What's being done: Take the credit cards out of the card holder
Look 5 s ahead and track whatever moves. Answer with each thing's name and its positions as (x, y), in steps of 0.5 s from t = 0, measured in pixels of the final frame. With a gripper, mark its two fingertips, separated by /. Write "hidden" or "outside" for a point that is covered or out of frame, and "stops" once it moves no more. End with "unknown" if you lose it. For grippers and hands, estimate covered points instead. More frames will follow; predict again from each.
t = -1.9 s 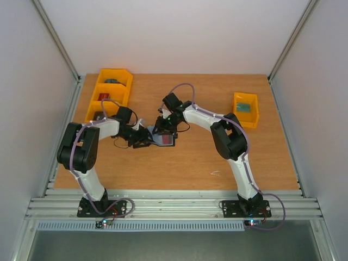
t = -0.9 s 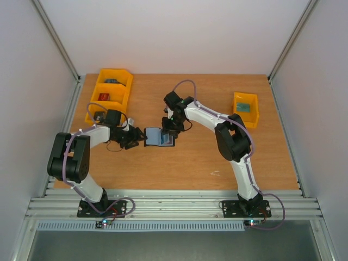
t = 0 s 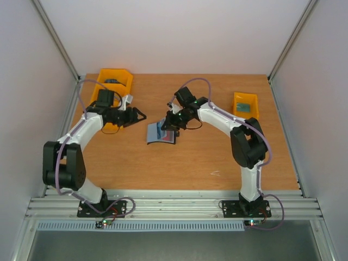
black card holder with clear sleeves: (162, 133) (157, 128) (156, 125) (155, 128) (163, 136) (171, 147) stops
blue credit card: (162, 129) (157, 125) (154, 120) (154, 123) (152, 127) (147, 131) (150, 128) (158, 131) (156, 110) (160, 96) (173, 104)
robot's left gripper: (139, 121)/(146, 118) (149, 130)/(153, 128) (151, 128)/(153, 126) (153, 128)/(153, 128) (152, 136)/(152, 136) (145, 137)/(145, 137) (146, 130)/(146, 130) (153, 141)/(153, 141) (151, 112)/(151, 112) (155, 103)/(155, 103) (134, 91)/(145, 100)
robot's right gripper: (162, 129)/(162, 129) (158, 125)/(158, 125) (155, 121)/(155, 121) (156, 124)/(159, 124) (165, 134)/(165, 134) (173, 145)/(175, 145) (179, 131)/(188, 128) (166, 127)/(170, 118) (161, 124)/(165, 115) (159, 97)/(159, 97) (174, 101)/(174, 101)

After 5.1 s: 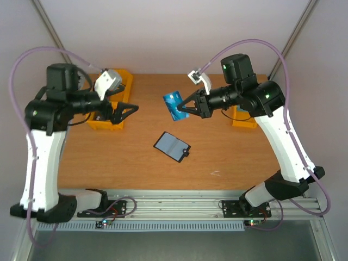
blue credit card: (176, 106) (172, 123) (154, 132) (146, 142) (145, 145) (135, 133) (116, 106) hidden hidden hidden hidden
robot's left gripper: (125, 88)/(138, 108) (130, 83)/(133, 101) (136, 129)/(136, 134) (138, 131)/(137, 137) (138, 138)/(138, 138) (129, 134)/(129, 134) (106, 94)/(106, 94) (104, 77)/(104, 77) (108, 75)/(108, 75) (108, 80)/(108, 80) (106, 81)/(106, 81)
robot's right gripper: (178, 107)/(178, 107) (174, 126)/(174, 126) (157, 134)/(157, 134) (150, 144)/(150, 144) (147, 145)/(147, 144) (161, 137)/(167, 112) (180, 120)/(193, 92) (182, 115)/(195, 90) (180, 109)/(193, 90) stops

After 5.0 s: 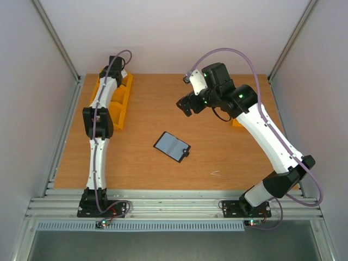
black card holder with clear sleeves: (172, 147) (172, 147) (172, 147) (172, 147) (171, 146) (168, 144) (166, 143) (166, 126) (164, 95) (163, 81) (165, 87)
robot's left gripper: (106, 81)/(106, 81) (104, 75)/(110, 81) (99, 62)/(108, 72) (124, 81)/(139, 91) (141, 134)/(156, 138) (149, 142)/(163, 144) (156, 145)/(162, 145) (160, 138)/(161, 138) (158, 94)/(158, 94) (156, 88)/(156, 89) (158, 95)/(158, 97)
robot's right gripper: (180, 108)/(193, 88) (180, 108)/(193, 89) (180, 108)/(193, 89) (178, 119)/(191, 106) (177, 149)/(189, 145) (170, 147)/(181, 146) (163, 141)/(172, 142) (171, 124)/(179, 125) (184, 107)/(191, 99) (178, 102)/(184, 91) (174, 100)/(178, 86)

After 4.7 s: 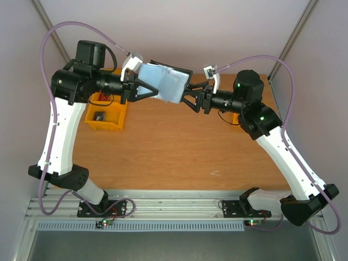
black card holder with clear sleeves: (164, 83) (165, 90) (167, 94) (172, 97) (173, 102) (170, 106) (157, 103) (150, 99) (166, 100) (166, 103) (166, 105)
blue credit card: hidden hidden (159, 95) (163, 98) (164, 104) (163, 107) hidden hidden (162, 102) (162, 106) (162, 108)
robot's left gripper: (157, 91)/(157, 92) (162, 100)/(162, 101) (162, 101)/(162, 102) (151, 91)/(154, 100) (153, 100)/(152, 117) (159, 106)/(159, 114) (153, 107)/(154, 109) (139, 97)/(141, 99) (157, 106)/(158, 108) (158, 111)/(158, 112) (157, 110)/(157, 114)
robot's right gripper: (178, 98)/(184, 87) (168, 102)/(171, 90) (169, 96)/(170, 95) (176, 101)/(177, 100) (175, 107)/(175, 106) (173, 111)/(173, 111) (179, 109)/(183, 98) (171, 113)/(174, 104) (167, 111)/(171, 103) (167, 111)/(167, 111) (168, 113)/(168, 113)

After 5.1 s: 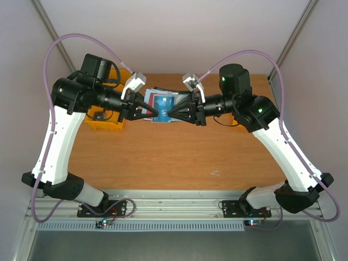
black card holder with clear sleeves: (166, 105) (165, 104) (165, 103) (167, 103) (166, 102) (165, 104) (167, 123) (168, 133) (169, 142) stops
blue credit card: (163, 109) (162, 108) (161, 106) (165, 105) (173, 104) (188, 103) (195, 106) (194, 107) (194, 108) (185, 117) (174, 129)
robot's left gripper: (157, 112)/(157, 113) (157, 112)/(156, 113) (156, 111)/(156, 112) (157, 111)/(157, 113) (157, 111)/(157, 113) (157, 111)/(157, 113) (161, 128)/(161, 128) (164, 144)/(165, 143) (156, 140)/(168, 136) (151, 96)/(160, 110) (159, 110)/(161, 129)
robot's right gripper: (169, 114)/(169, 112) (172, 112)/(173, 109) (169, 110)/(169, 109) (172, 109)/(172, 109) (181, 108)/(181, 108) (195, 108)/(195, 108) (202, 111)/(202, 111) (202, 114)/(202, 114) (201, 113)/(201, 113) (192, 111)/(192, 111) (182, 132)/(182, 132)

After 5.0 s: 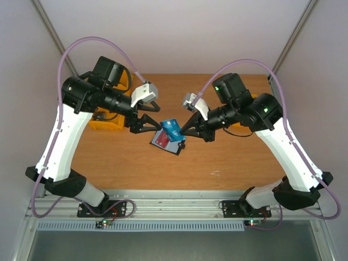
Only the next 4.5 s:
blue credit card: (173, 130) (171, 132) (169, 104) (169, 94) (170, 93) (165, 99) (160, 102) (154, 102) (148, 98) hidden
robot's left gripper: (160, 111)/(161, 129) (164, 128)/(164, 128) (159, 106)/(159, 106) (157, 93)/(157, 93) (146, 86)/(152, 114) (137, 81)/(137, 111) (149, 93)/(140, 111) (147, 100)/(146, 102) (142, 100)/(142, 100) (125, 80)/(125, 81)
robot's right gripper: (181, 132)/(181, 132) (178, 132)/(178, 132) (177, 132)/(182, 106) (167, 101)/(167, 99) (174, 96)/(174, 96) (167, 109)/(167, 109) (166, 109)/(166, 109) (160, 113)/(160, 113) (166, 106)/(176, 96) (189, 102)/(207, 86)

